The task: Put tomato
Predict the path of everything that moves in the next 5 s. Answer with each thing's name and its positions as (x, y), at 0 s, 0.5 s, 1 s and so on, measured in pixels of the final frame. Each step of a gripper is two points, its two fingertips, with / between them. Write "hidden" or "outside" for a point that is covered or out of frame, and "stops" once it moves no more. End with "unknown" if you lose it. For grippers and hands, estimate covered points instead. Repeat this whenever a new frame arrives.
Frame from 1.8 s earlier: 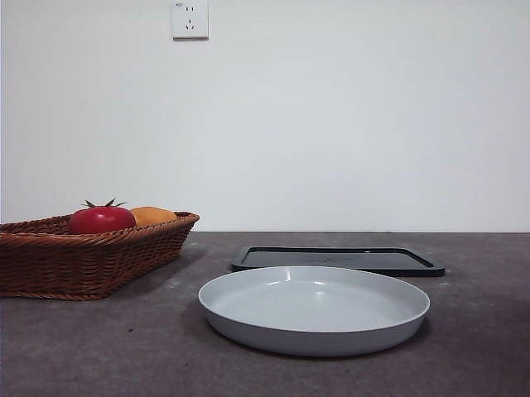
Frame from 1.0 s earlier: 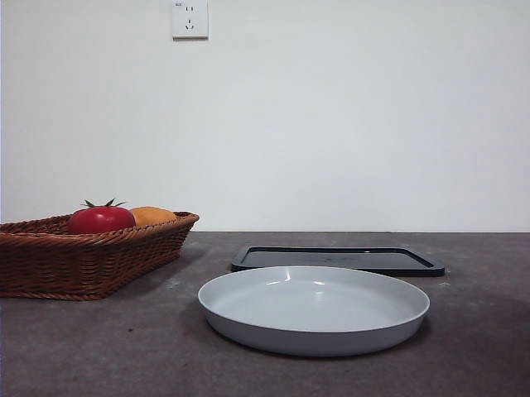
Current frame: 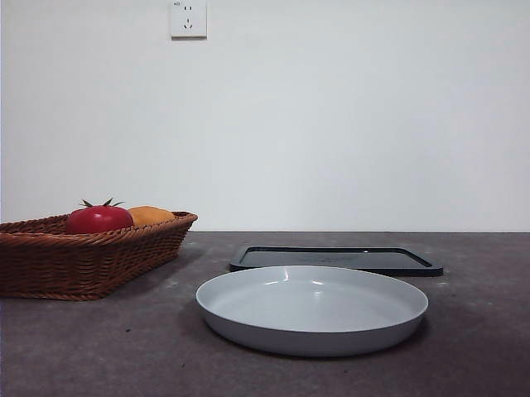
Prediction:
red tomato: (101, 234) (101, 234) (101, 234) (101, 234) (101, 234) (101, 234) (100, 234) (98, 234) (118, 188) (221, 146) (277, 219)
left gripper: outside (15, 46)/(18, 41) (55, 49)/(59, 43) (63, 65)/(106, 26) (45, 84)/(115, 35) (50, 127)/(121, 98) (69, 201)/(134, 195) (72, 238)/(132, 237) (99, 206)/(157, 196) (209, 186)/(270, 155) (258, 251)/(329, 242)
right gripper: outside (484, 44)/(489, 49) (467, 31)/(472, 36) (442, 15)/(478, 37) (429, 7)/(491, 45) (425, 4)/(494, 48) stops

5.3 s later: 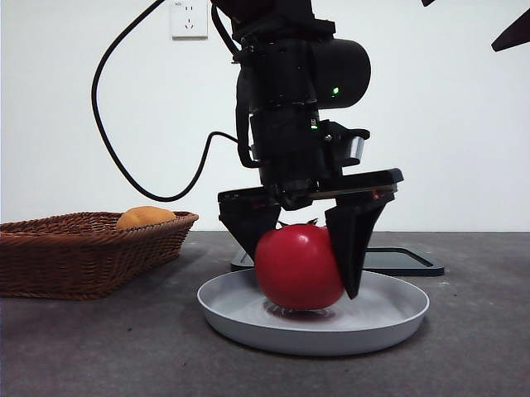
red tomato: (299, 266) (292, 272) (297, 273) (298, 273) (300, 274) (299, 274) (298, 274) (298, 274) (293, 252) (301, 236) (320, 235)
left gripper: (276, 291)/(353, 298) (269, 278)/(357, 285) (260, 104)/(339, 80) (132, 67)/(202, 38) (102, 84)/(159, 35) (114, 78)/(166, 18) (118, 75)/(169, 13) stops
right gripper: (425, 4)/(494, 48) (425, 4)/(494, 48) (425, 4)/(494, 48) (425, 4)/(494, 48) (425, 4)/(494, 48) (397, 17)/(464, 71) (298, 133)/(372, 171) (249, 242)/(336, 253) (251, 264)/(327, 263) (266, 252)/(331, 250) (289, 247)/(348, 253)

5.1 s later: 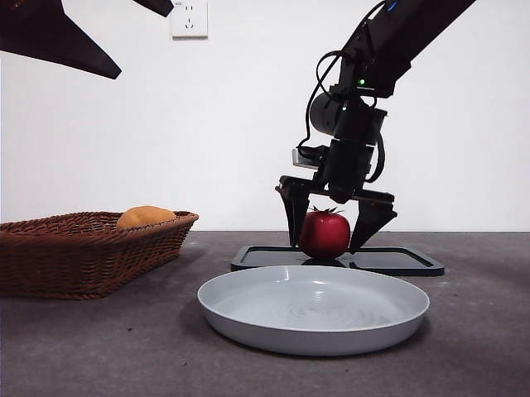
left gripper: (118, 75)/(169, 13) (118, 75)/(169, 13) (118, 75)/(169, 13) (118, 75)/(169, 13) (126, 65)/(159, 25) (133, 49)/(140, 39) outside outside outside outside outside
right gripper: (293, 246)/(351, 253) (318, 44)/(378, 55) outside outside (500, 50)/(528, 66) (521, 55)/(526, 60) (521, 55)/(526, 60) (521, 55)/(526, 60) (521, 55)/(526, 60) (521, 55)/(526, 60) outside

